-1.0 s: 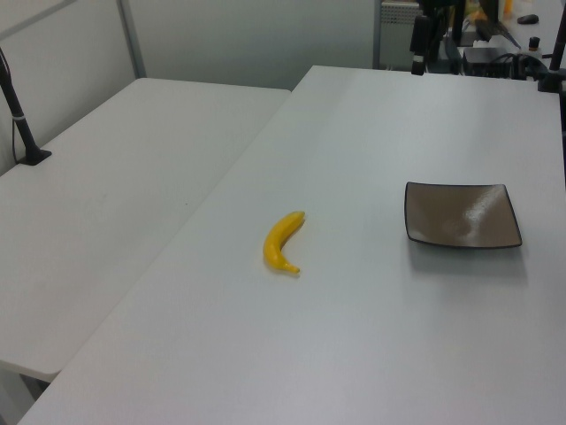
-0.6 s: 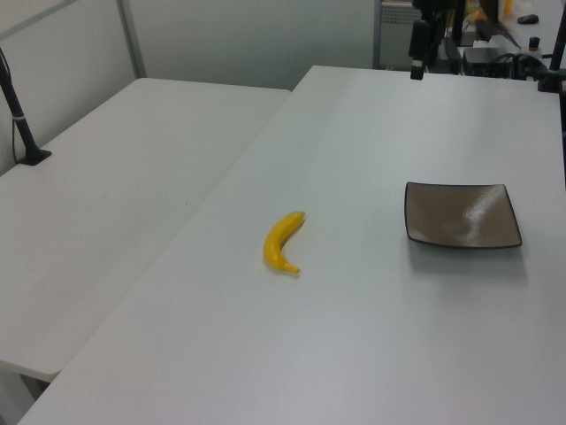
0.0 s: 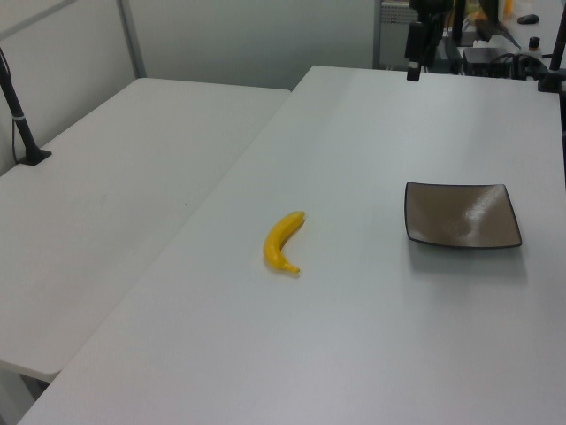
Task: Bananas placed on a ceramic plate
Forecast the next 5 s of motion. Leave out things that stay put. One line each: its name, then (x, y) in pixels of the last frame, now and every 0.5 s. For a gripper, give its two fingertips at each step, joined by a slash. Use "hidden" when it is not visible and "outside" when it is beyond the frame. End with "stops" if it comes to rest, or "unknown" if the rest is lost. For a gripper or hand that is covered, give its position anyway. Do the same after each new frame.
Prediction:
yellow banana: (279, 242) (279, 242) (279, 242) (279, 242) (279, 242) (279, 242) (279, 242) (279, 242) (279, 241) (284, 240) (291, 237)
gripper: (425, 68)/(411, 81) (386, 84)/(354, 93) (357, 116)/(320, 124) (328, 164)/(289, 172) (308, 182)/(268, 185) (298, 201)/(258, 201) (299, 217)/(261, 219) (302, 227)/(264, 230) (297, 228)/(261, 231) (292, 232)/(267, 234) (286, 233)/(272, 234)

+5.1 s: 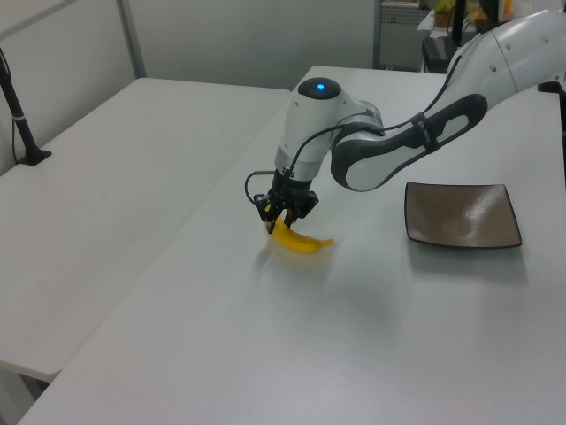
yellow banana: (293, 236) (301, 189) (351, 147) (405, 133) (447, 148) (468, 167) (477, 181) (481, 191) (479, 200) (472, 218) (469, 220)
gripper: (285, 230)/(271, 231) (289, 185)/(274, 185) (336, 146)/(323, 151) (398, 135)/(390, 143) (441, 154)/(437, 164) (462, 171)/(460, 183) (472, 192)/(470, 205) (473, 193)/(471, 206) (473, 191)/(470, 207) (465, 170)/(456, 203) (444, 123)/(430, 153)

